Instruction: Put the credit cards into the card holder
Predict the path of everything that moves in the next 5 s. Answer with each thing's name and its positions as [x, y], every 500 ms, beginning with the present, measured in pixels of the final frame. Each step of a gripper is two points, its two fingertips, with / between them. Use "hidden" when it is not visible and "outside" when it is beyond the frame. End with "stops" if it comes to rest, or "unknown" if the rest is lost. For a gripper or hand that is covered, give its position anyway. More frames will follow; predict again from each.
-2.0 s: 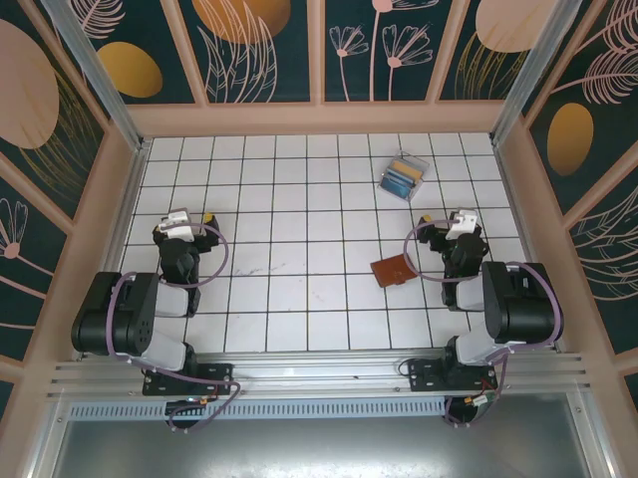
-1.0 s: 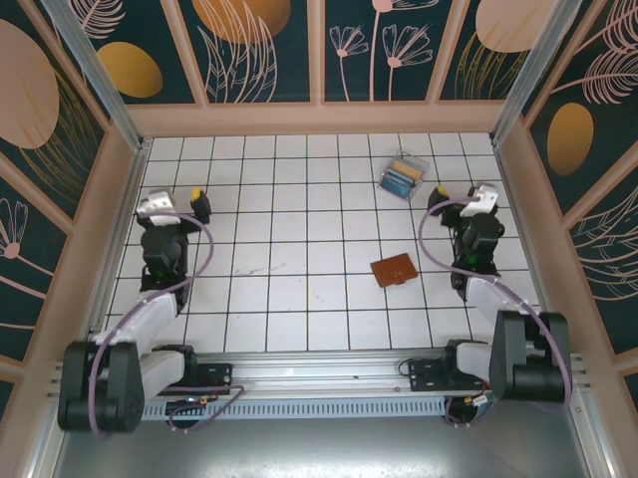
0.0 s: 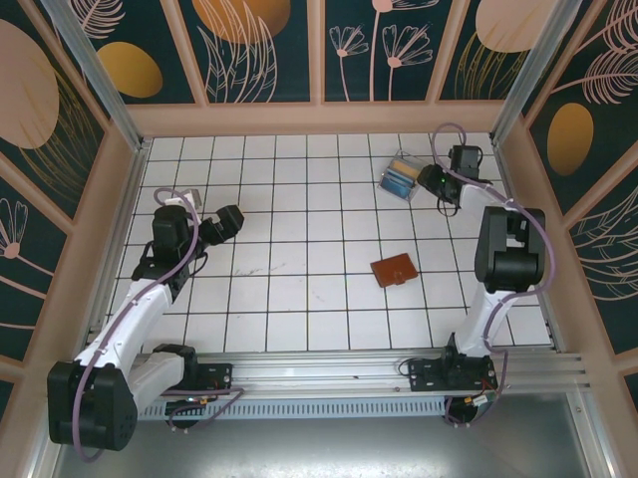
clear plastic box of cards: [404, 175] [404, 175] [403, 175] [391, 177] [352, 190] [325, 211] [304, 227] stops
robot's left gripper: [210, 222]/[237, 211] [211, 219]/[239, 208] [209, 217]/[237, 205] [203, 214]/[231, 202] [197, 217]/[226, 204] [216, 216]/[244, 206] [251, 210]/[272, 207] [275, 202]/[287, 203] [279, 208]/[288, 209] [284, 211]/[293, 212] [286, 213]/[291, 214]
robot's right gripper: [423, 177]/[434, 184] [419, 179]/[425, 183] [417, 181]/[419, 182] [413, 181]/[413, 181] [360, 189]/[363, 188] [321, 207]/[322, 205] [323, 227]/[326, 218] [341, 210]/[350, 198] [357, 202]/[367, 191] [356, 206]/[365, 195] [357, 207]/[366, 197]

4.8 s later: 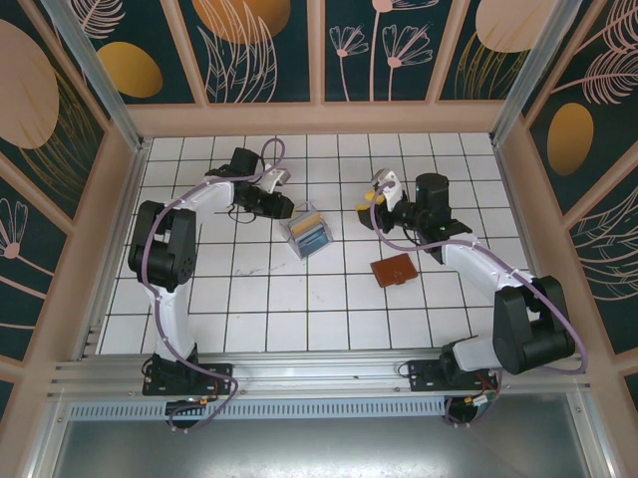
clear plastic box of cards: [306, 230] [306, 225] [288, 226] stops
brown leather card holder: [394, 270] [394, 270] [394, 270] [394, 270] [392, 263] [387, 239] [349, 231] [317, 223] [309, 214] [301, 205] [295, 190]
robot's left gripper: [287, 212]/[293, 213] [283, 220]/[284, 220] [266, 230]/[269, 228] [259, 212]/[269, 204] [250, 203]/[264, 198] [259, 198]/[274, 195] [275, 193]/[286, 190] [275, 213]/[282, 199] [286, 215]/[290, 204] [289, 201]/[289, 200] [277, 186]/[277, 185]
robot's right gripper: [356, 207]/[365, 197] [366, 199]/[378, 192] [395, 231]/[407, 240] [398, 258]/[413, 273] [397, 275]/[402, 283] [397, 249]/[397, 249] [351, 239]/[351, 239] [336, 222]/[336, 222] [317, 213]/[317, 213] [314, 220]/[324, 209] [324, 178]/[335, 188]

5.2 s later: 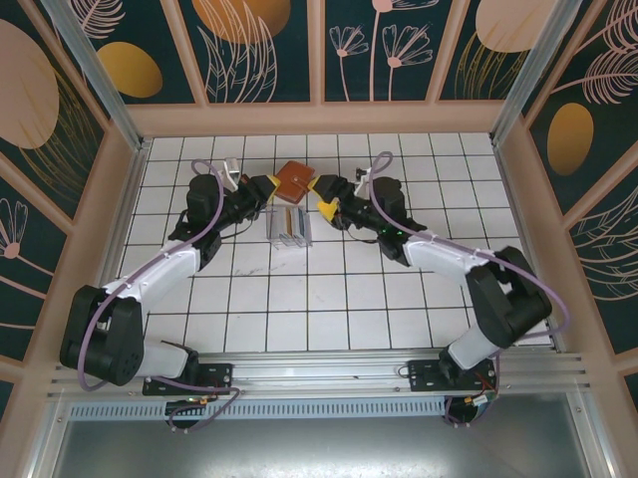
brown leather card holder: [293, 182] [291, 185] [300, 206] [307, 221] [308, 220] [306, 219] [301, 220] [301, 221] [304, 223] [308, 224] [318, 219]
robot's left gripper: [277, 183]/[278, 182] [276, 190]/[279, 182] [282, 205]/[292, 198] [287, 215]/[295, 212] [294, 213]/[294, 213] [287, 212]/[287, 211] [285, 215]/[285, 215] [287, 216]/[288, 215] [289, 216]/[289, 216] [296, 219]/[296, 218] [304, 212]/[304, 212]
robot's right gripper: [311, 184]/[318, 203] [300, 183]/[300, 185] [316, 195]/[317, 195] [315, 217]/[315, 217] [316, 214]/[317, 214] [308, 209]/[319, 207] [299, 214]/[312, 212] [303, 221]/[309, 220] [328, 217]/[328, 217] [340, 225]/[353, 227] [337, 228]/[342, 232]

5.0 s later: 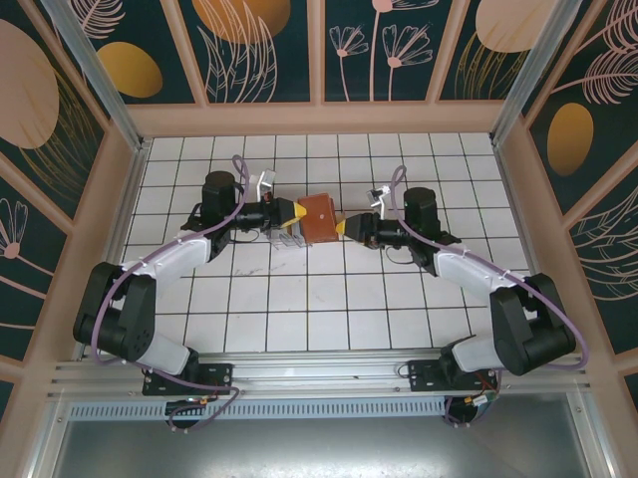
brown leather card holder: [318, 219] [323, 221] [326, 222] [328, 222] [329, 225] [330, 227] [332, 232] [335, 251] [339, 271] [336, 267] [334, 262]
robot's left gripper: [304, 212]/[304, 212] [309, 215]/[309, 214] [313, 216]/[313, 216] [313, 217]/[313, 216] [315, 219]/[315, 219] [315, 221]/[315, 221] [317, 222]/[317, 221] [311, 226]/[320, 219] [287, 256]/[301, 248] [286, 271]/[301, 263] [298, 268]/[311, 262]
robot's right gripper: [337, 228]/[342, 232] [336, 228]/[337, 230] [342, 228]/[343, 231] [344, 229]/[345, 230] [346, 231]/[347, 232] [347, 233]/[347, 234] [349, 235]/[349, 235] [340, 243]/[340, 243] [348, 271]/[348, 271] [334, 275]/[334, 275] [332, 268]/[332, 268]

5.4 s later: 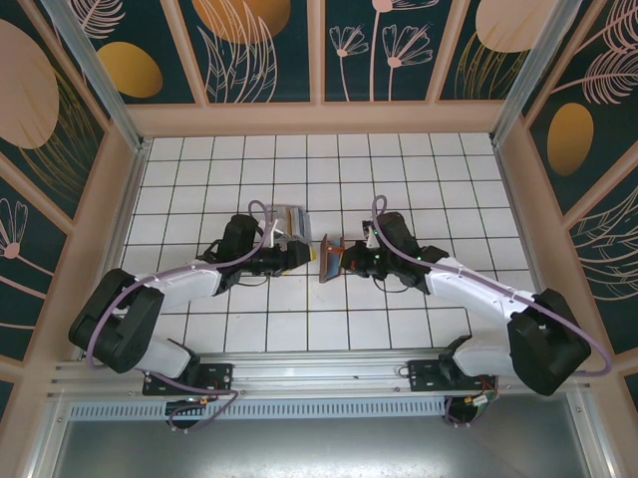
robot's left gripper: [302, 263]/[315, 256] [312, 263]/[325, 257] [319, 260]/[324, 258] [317, 266]/[318, 266] [316, 269]/[317, 269] stops
robot's right gripper: [341, 262]/[341, 262] [340, 258]/[340, 258] [340, 258]/[340, 258] [349, 271]/[352, 272] [345, 274]/[350, 276] [343, 275]/[347, 277] [340, 270]/[347, 274] stops

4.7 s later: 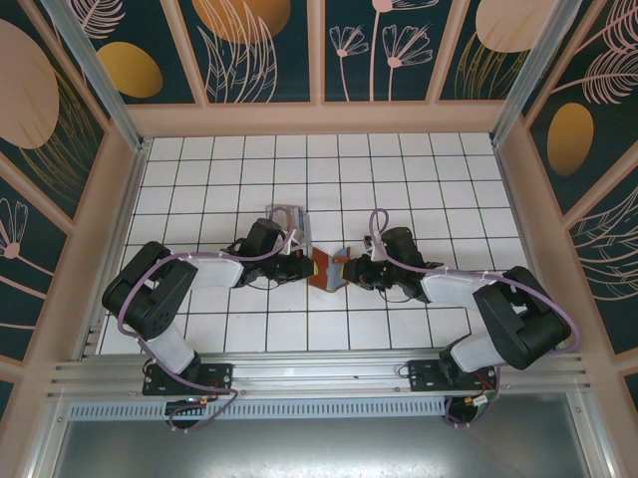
robot's right gripper: [340, 274]/[344, 275] [337, 268]/[341, 270] [332, 270]/[341, 274] [335, 274]/[337, 275] [337, 276]/[338, 276] [337, 276]/[338, 276] [338, 276]/[339, 276] [338, 276]/[339, 276] [338, 276]/[339, 276] [333, 273]/[341, 277] [322, 274]/[337, 280]

